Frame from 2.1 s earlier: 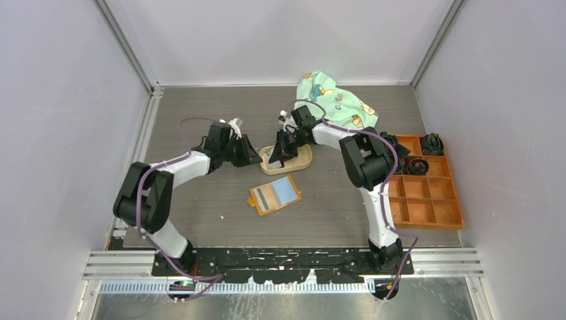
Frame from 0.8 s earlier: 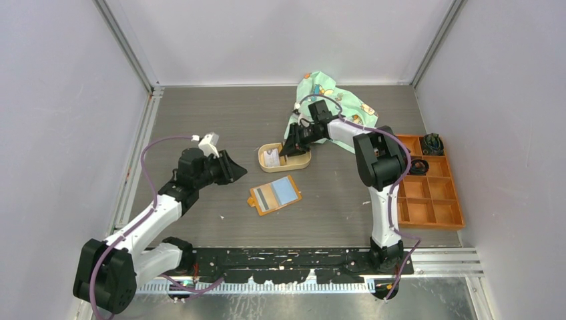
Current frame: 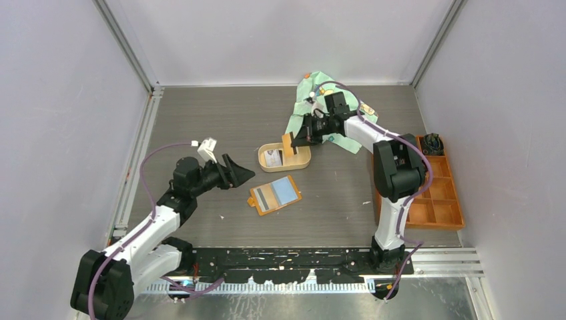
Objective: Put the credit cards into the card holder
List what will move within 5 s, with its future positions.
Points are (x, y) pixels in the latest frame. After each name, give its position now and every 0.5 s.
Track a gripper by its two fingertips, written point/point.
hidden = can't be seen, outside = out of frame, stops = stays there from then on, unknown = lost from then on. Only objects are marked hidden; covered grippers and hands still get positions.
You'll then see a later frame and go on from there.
orange card with black stripe: (288, 144) (288, 155) (281, 172) (276, 185) (279, 197) (282, 205) (282, 206) (283, 199) (284, 192) (287, 187) (296, 187)
robot's left gripper: (243, 174)/(254, 172) (259, 182)/(264, 186) (270, 184)/(275, 191) (279, 186)/(279, 186) (277, 205)/(278, 206) (283, 211)/(283, 211) (279, 208)/(282, 213) (248, 202)/(261, 206) (244, 201)/(255, 199) (260, 196)/(260, 196) (256, 193)/(259, 193)
robot's right gripper: (292, 146)/(292, 146) (293, 156)/(293, 156) (285, 173)/(285, 173) (281, 182)/(281, 181) (294, 202)/(290, 190) (292, 202)/(290, 193) (288, 201)/(288, 201) (288, 189)/(288, 189) (289, 186)/(289, 186) (294, 181)/(294, 181) (301, 182)/(301, 182)

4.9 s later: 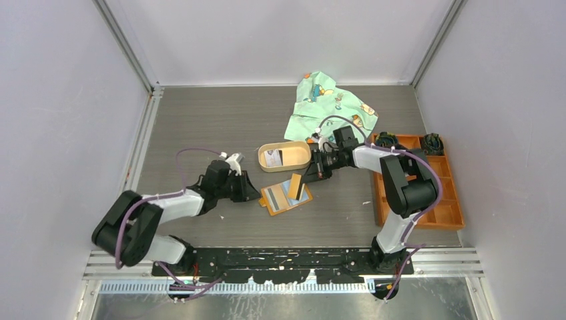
orange card with black stripe: (296, 187) (294, 192) (289, 194) (288, 188) (288, 195) (287, 197) (286, 198) (284, 198) (282, 199) stops
robot's left gripper: (257, 195)/(260, 195) (264, 206)/(268, 206) (267, 202)/(270, 202) (264, 202)/(266, 202) (263, 203)/(265, 203) (264, 203)/(266, 203) (265, 201)/(267, 201) (265, 201)/(267, 201) (266, 200)/(268, 200) (267, 199)/(270, 200) (275, 196)/(278, 197)
robot's right gripper: (301, 182)/(301, 182) (299, 186)/(299, 186) (296, 187)/(296, 187) (293, 184)/(293, 184) (294, 190)/(294, 190) (292, 192)/(292, 192) (292, 192)/(292, 192) (289, 194)/(289, 194) (289, 194)/(289, 194) (285, 194)/(285, 194) (284, 194)/(285, 194)

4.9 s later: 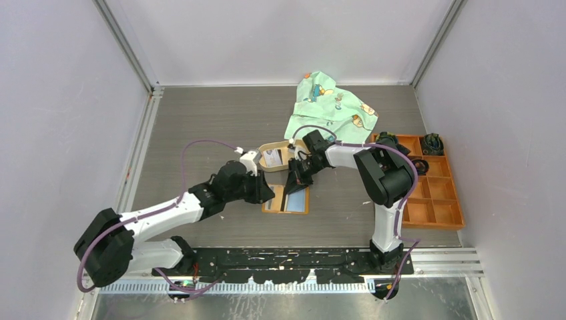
robot's left gripper: (271, 194)/(275, 195) (293, 205)/(294, 206) (291, 198)/(294, 198) (286, 196)/(290, 197) (281, 193)/(286, 194) (263, 189)/(272, 191) (244, 187)/(263, 191) (245, 188)/(262, 189) (245, 189)/(261, 188) (249, 191)/(261, 189) (263, 188)/(269, 187)
robot's right gripper: (284, 194)/(285, 194) (285, 194)/(286, 194) (284, 194)/(286, 194) (281, 191)/(287, 191) (282, 187)/(290, 187) (285, 184)/(291, 182) (287, 185)/(292, 181) (290, 187)/(294, 183) (289, 189)/(290, 187) (288, 194)/(289, 192) (284, 192)/(285, 191)

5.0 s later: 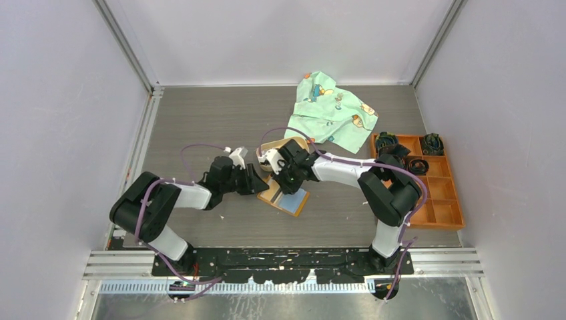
robot's left gripper: (263, 188)/(269, 187) (268, 194)/(273, 194) (266, 200)/(270, 200) (270, 200)/(274, 200) (270, 201)/(275, 200) (271, 201)/(276, 200) (272, 201)/(277, 200) (256, 196)/(266, 196) (240, 185)/(259, 186) (242, 183)/(257, 181) (245, 179)/(257, 177)
robot's right gripper: (284, 192)/(285, 191) (281, 191)/(282, 190) (288, 186)/(289, 185) (287, 189)/(288, 188) (290, 183)/(292, 182) (285, 190)/(290, 189) (283, 192)/(287, 191) (295, 169)/(300, 164) (280, 147)/(295, 134) (269, 151)/(280, 149) (267, 153)/(277, 152)

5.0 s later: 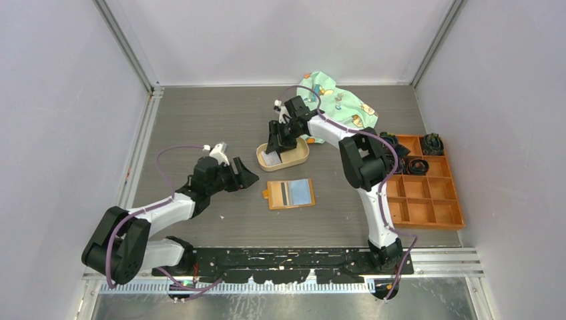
light grey card: (272, 157) (268, 159) (264, 161) (263, 162) (261, 162) (259, 163) (263, 166) stops
robot's left gripper: (245, 179)/(257, 177) (247, 180)/(258, 178) (244, 178)/(255, 176) (249, 171)/(258, 169) (251, 167)/(254, 166) (249, 166)/(251, 166) (250, 167)/(252, 166) (251, 167)/(253, 167) (242, 170)/(246, 169) (240, 177)/(243, 176) (240, 176)/(243, 176)
robot's right gripper: (267, 153)/(277, 153) (260, 156)/(266, 157) (261, 156)/(268, 157) (263, 156)/(273, 156) (257, 156)/(265, 158) (253, 154)/(258, 157) (257, 163)/(263, 163) (258, 168)/(259, 168) (263, 163)/(264, 163) (262, 162)/(265, 163) (268, 159)/(270, 160)

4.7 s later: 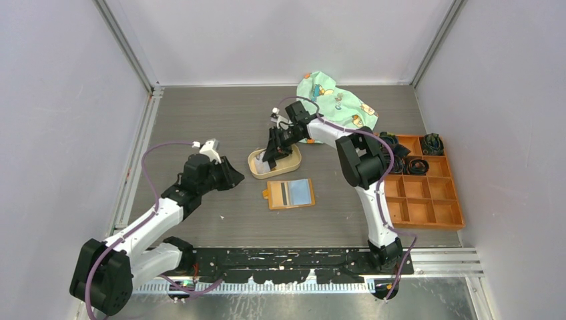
black card: (272, 162) (280, 155) (284, 150) (281, 146) (276, 145) (274, 149) (276, 160) (270, 169) (269, 176) (267, 181) (266, 186)
robot's left gripper: (240, 177)/(244, 176) (241, 176)/(244, 176) (254, 177)/(259, 177) (254, 168)/(255, 165) (266, 152)/(267, 148) (269, 151)/(270, 148) (272, 149)/(272, 148) (269, 152)/(269, 152) (265, 171)/(265, 171) (264, 167)/(264, 167) (264, 178)/(264, 178)
robot's right gripper: (264, 160)/(266, 161) (273, 156)/(273, 156) (283, 149)/(283, 149) (280, 141)/(280, 141) (272, 144)/(272, 144) (270, 148)/(270, 148) (273, 156)/(273, 156) (276, 165)/(278, 165) (305, 199)/(306, 181) (309, 201)/(310, 183) (311, 200)/(312, 182)

